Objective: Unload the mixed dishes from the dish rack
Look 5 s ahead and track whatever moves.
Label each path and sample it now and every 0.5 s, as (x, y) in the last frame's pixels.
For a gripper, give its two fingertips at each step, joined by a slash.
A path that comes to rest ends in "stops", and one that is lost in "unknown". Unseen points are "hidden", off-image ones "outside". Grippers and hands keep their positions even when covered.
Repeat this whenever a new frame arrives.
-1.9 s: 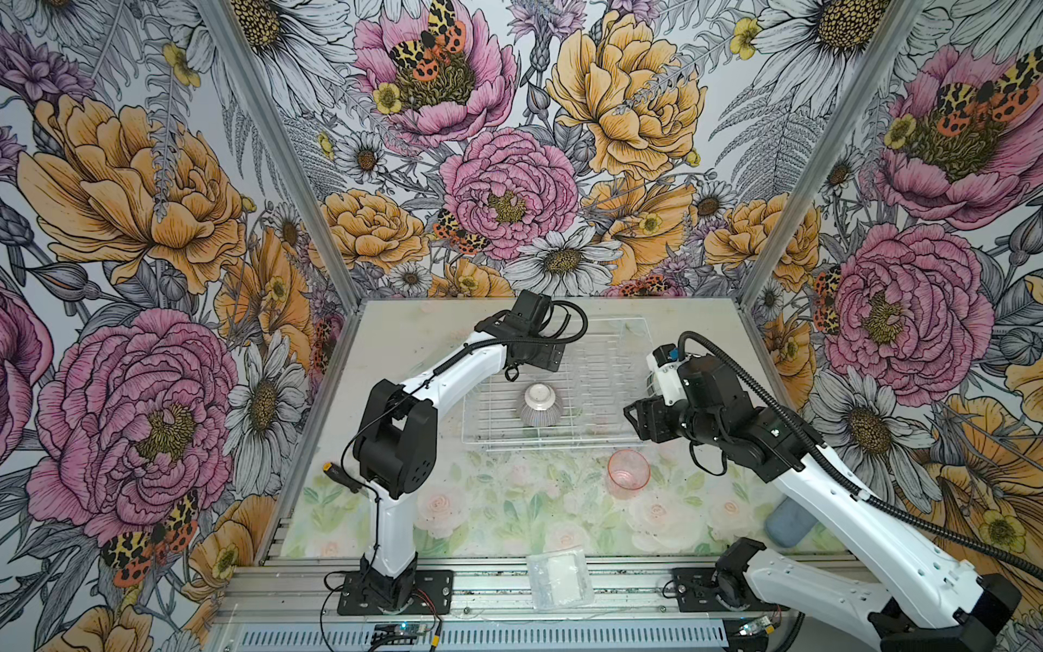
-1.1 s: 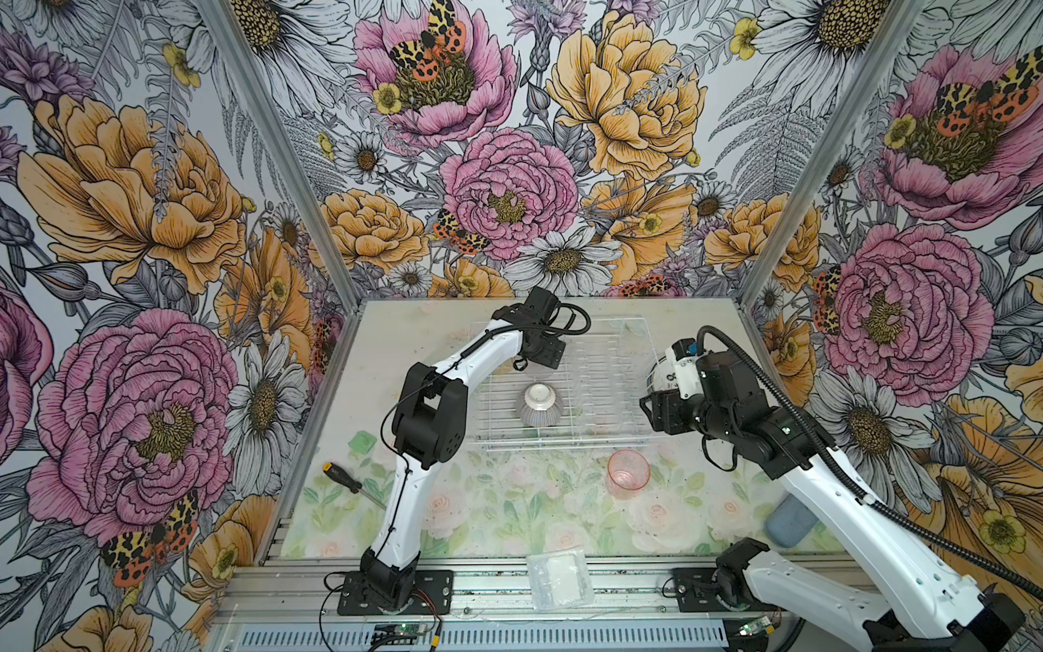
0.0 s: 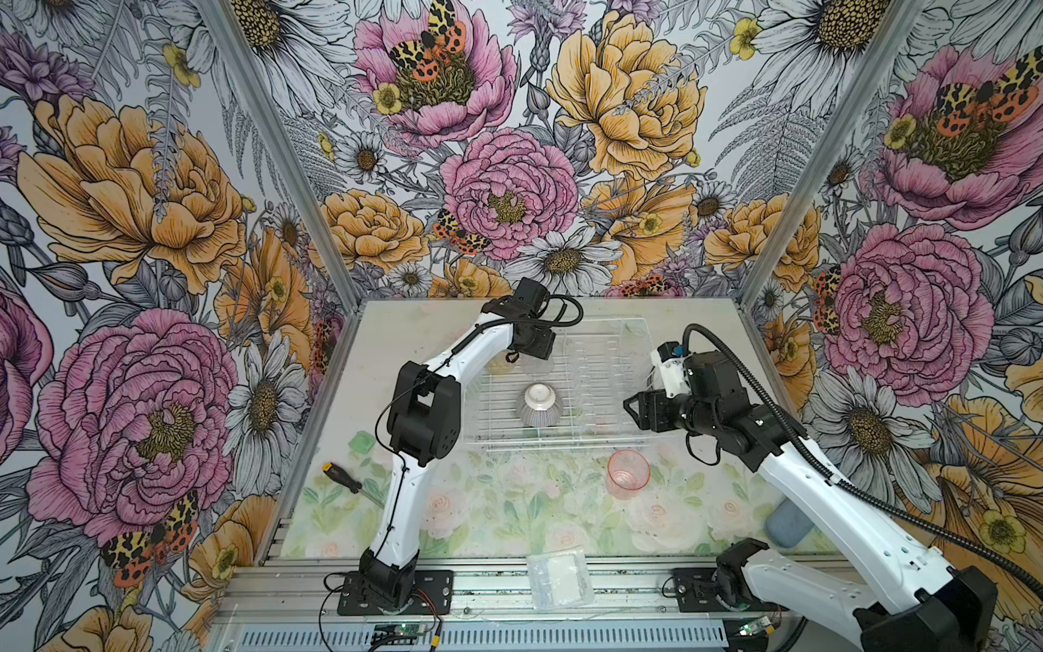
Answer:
clear glass cup: (539, 359) (546, 354) (564, 349) (587, 338) (608, 337) (616, 337) (619, 337) hidden hidden hidden hidden
robot's left gripper: (527, 344)/(549, 350) (528, 332)/(551, 337) (543, 332)/(564, 334) (563, 327)/(581, 328) (583, 329)/(599, 330) (592, 335)/(604, 333) (580, 331)/(599, 333) (502, 337)/(540, 341) (458, 346)/(497, 345) stops
robot's right gripper: (626, 404)/(654, 400) (615, 394)/(637, 393) (607, 384)/(619, 386) (603, 365)/(608, 367) (603, 357)/(606, 357) (608, 350)/(608, 350) (609, 345)/(610, 345) (593, 384)/(594, 383) (570, 478)/(572, 476) (570, 495)/(571, 492) (574, 491)/(575, 488)

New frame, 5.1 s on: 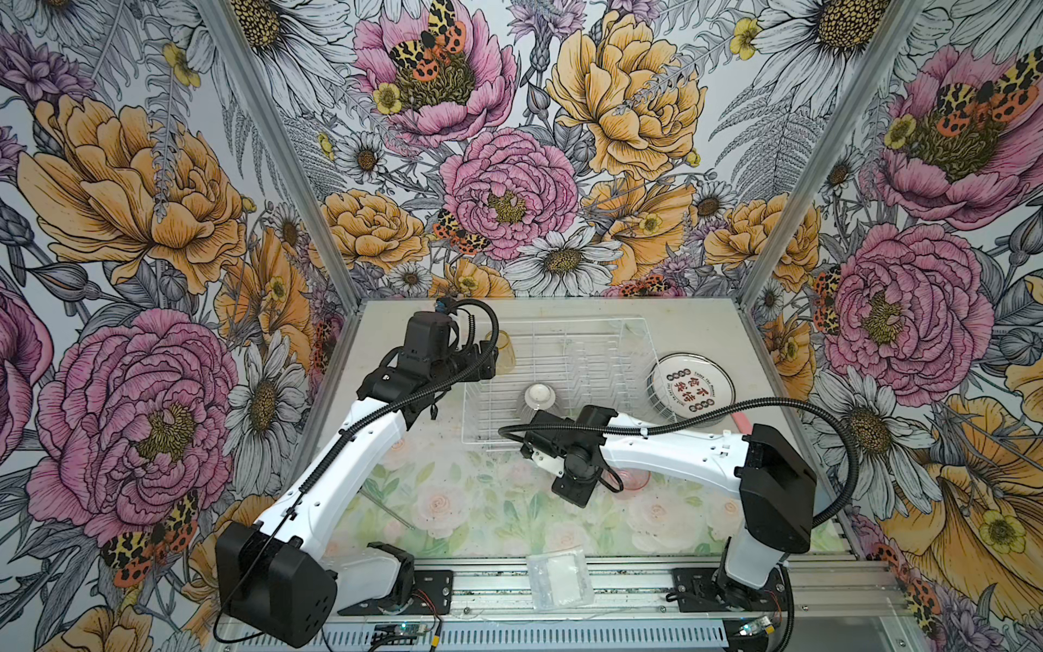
yellow glass cup: (500, 354) (500, 354) (500, 354) (500, 354) (500, 354) (500, 354) (500, 354) (509, 347) (518, 340) (535, 326) (556, 322)
robot's left gripper: (458, 354)/(496, 352) (461, 353)/(498, 351) (465, 358)/(504, 357) (479, 346)/(518, 349) (486, 344)/(521, 350) (484, 341)/(518, 347) (487, 343)/(513, 348) (490, 343)/(515, 347) (494, 331)/(519, 334) (516, 319)/(536, 320) (543, 323)/(557, 323)
robot's right gripper: (574, 491)/(575, 488) (573, 490)/(576, 483) (571, 485)/(581, 465) (588, 426)/(606, 408) (606, 418)/(626, 403) (609, 416)/(630, 402) (609, 414)/(630, 401) (604, 413)/(625, 400) (592, 404)/(609, 398) (581, 385)/(590, 382) (579, 361)/(583, 359)

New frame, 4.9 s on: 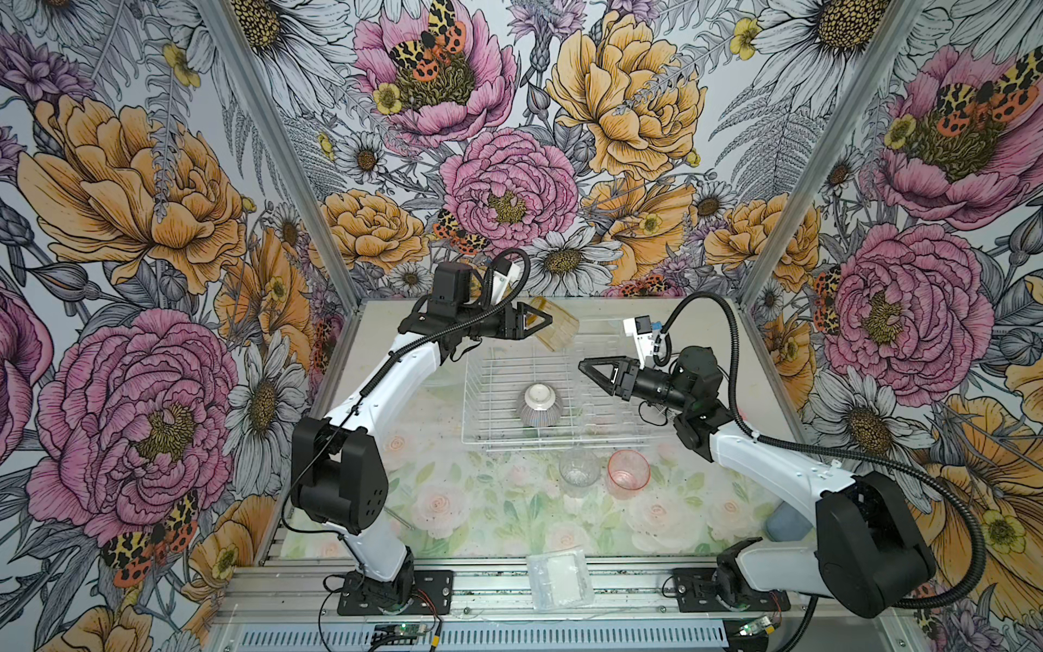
yellow glass cup: (552, 323) (565, 322) (580, 321) (589, 320) (591, 321) (582, 334) (539, 447) hidden hidden hidden hidden
robot's left gripper: (535, 320)/(551, 320) (551, 318)/(564, 318) (562, 319)/(573, 321) (568, 317)/(578, 318) (566, 320)/(576, 320) (504, 326)/(530, 327) (465, 346)/(496, 343) (457, 348)/(488, 345) stops
robot's right gripper: (580, 364)/(584, 362) (583, 350)/(586, 348) (583, 335)/(586, 333) (584, 324)/(584, 324) (586, 324)/(586, 324) (573, 345)/(574, 344) (539, 464)/(540, 462) (530, 494)/(531, 492) (532, 494)/(533, 491) (535, 493)/(536, 490) (536, 497)/(538, 481)

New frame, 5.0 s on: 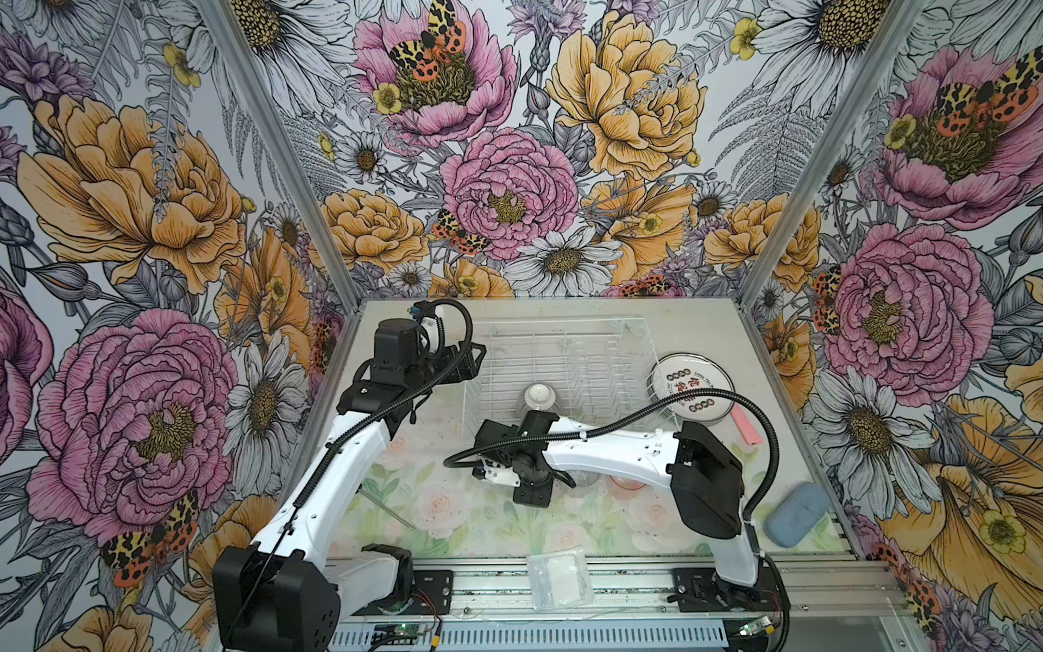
purple striped bowl: (539, 404) (539, 404) (539, 404) (539, 404) (539, 404) (539, 404) (538, 404) (535, 402) (536, 399) (543, 388) (552, 381)
robot's left gripper: (454, 354)/(484, 350) (459, 359)/(489, 355) (513, 365)/(544, 372) (523, 384)/(551, 396) (527, 387)/(553, 398) (529, 390)/(549, 399) (530, 391)/(548, 398) (526, 388)/(544, 395) (523, 387)/(541, 392) (526, 375)/(543, 379) (533, 372)/(549, 373)
robot's right gripper: (536, 497)/(538, 481) (532, 476)/(538, 450) (598, 398)/(620, 383) (611, 394)/(633, 383) (614, 397)/(636, 387) (615, 398)/(637, 388) (611, 399)/(633, 390) (595, 401)/(614, 395) (581, 404)/(596, 402) (574, 404)/(585, 403) (570, 405)/(579, 404)

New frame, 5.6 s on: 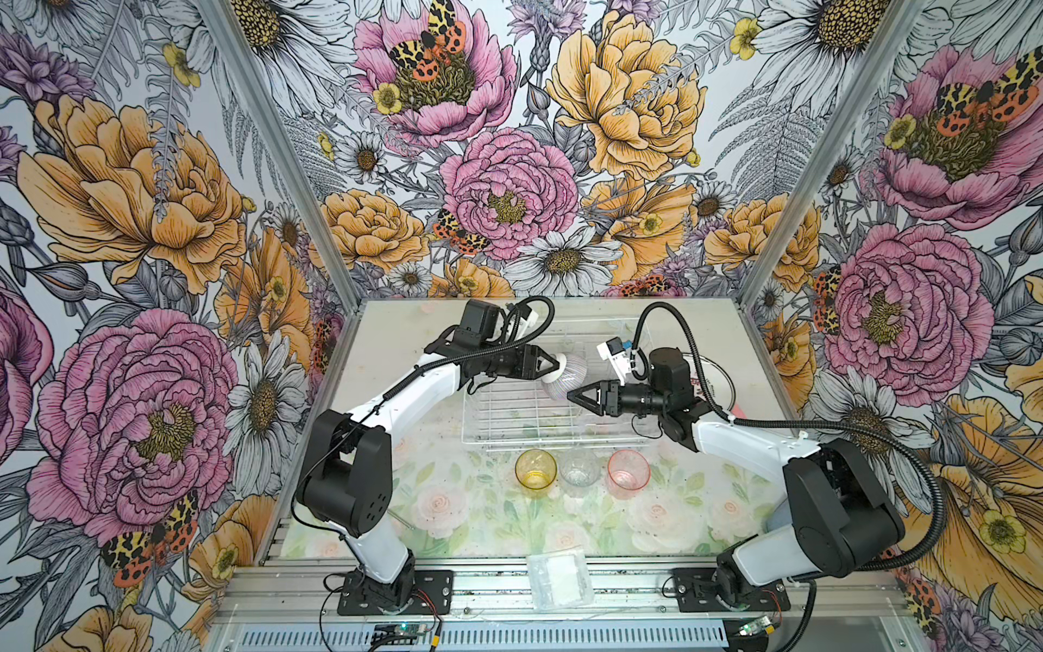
purple striped bowl: (564, 373) (574, 372) (577, 367) (579, 368) (562, 387) (520, 422) (492, 496) (477, 496) (484, 484) stops
robot's left gripper: (544, 365)/(557, 366) (550, 363)/(562, 363) (554, 358)/(565, 358) (550, 357)/(564, 356) (510, 343)/(532, 343) (470, 351)/(495, 348) (453, 349)/(478, 344) stops
robot's right gripper: (568, 394)/(576, 393) (569, 374)/(574, 372) (568, 365)/(569, 365) (568, 366)/(568, 366) (557, 380)/(559, 379) (514, 460)/(516, 455) (503, 532)/(502, 526) (491, 527)/(490, 522) (497, 507)/(496, 502) (497, 503)/(496, 498) (499, 510)/(492, 490)

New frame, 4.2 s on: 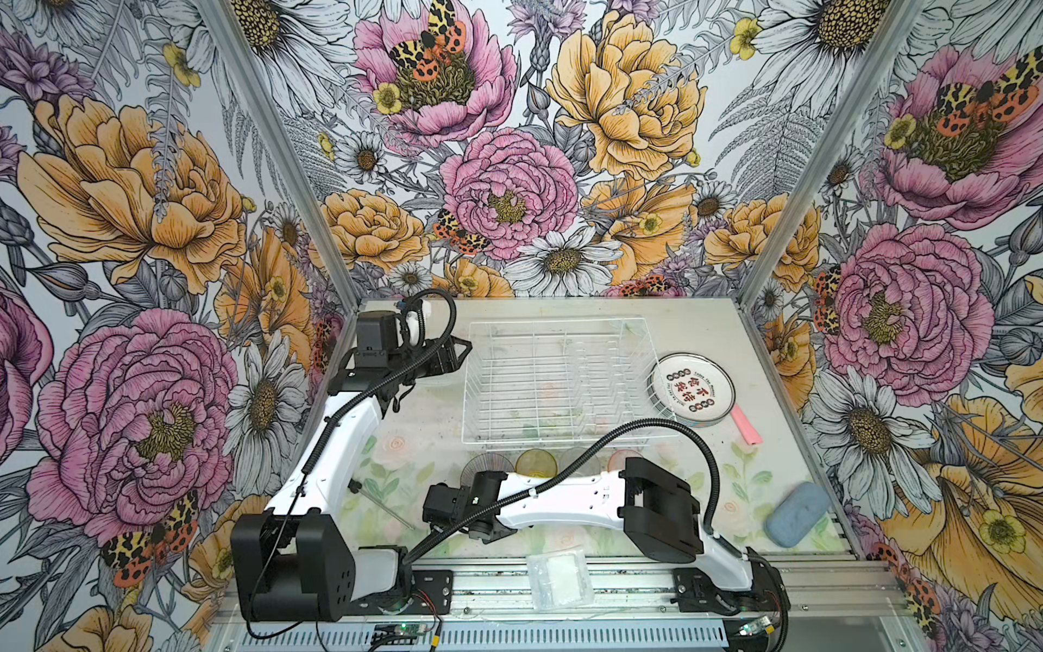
robot's left gripper: (446, 351)/(470, 346) (446, 350)/(471, 345) (447, 351)/(471, 347) (447, 352)/(471, 347) (446, 352)/(470, 347) (431, 360)/(458, 355) (416, 361)/(449, 355) (393, 371)/(434, 364) (399, 395)/(440, 394) (407, 383)/(448, 385) (405, 382)/(446, 385)
robot's right gripper: (497, 505)/(496, 501) (498, 507)/(494, 493) (497, 512)/(489, 483) (488, 512)/(480, 481) (491, 497)/(487, 462) (565, 396)/(589, 365) (667, 356)/(709, 350) (681, 361)/(721, 361) (690, 367)/(731, 370) (692, 379)/(732, 384) (688, 383)/(727, 389)

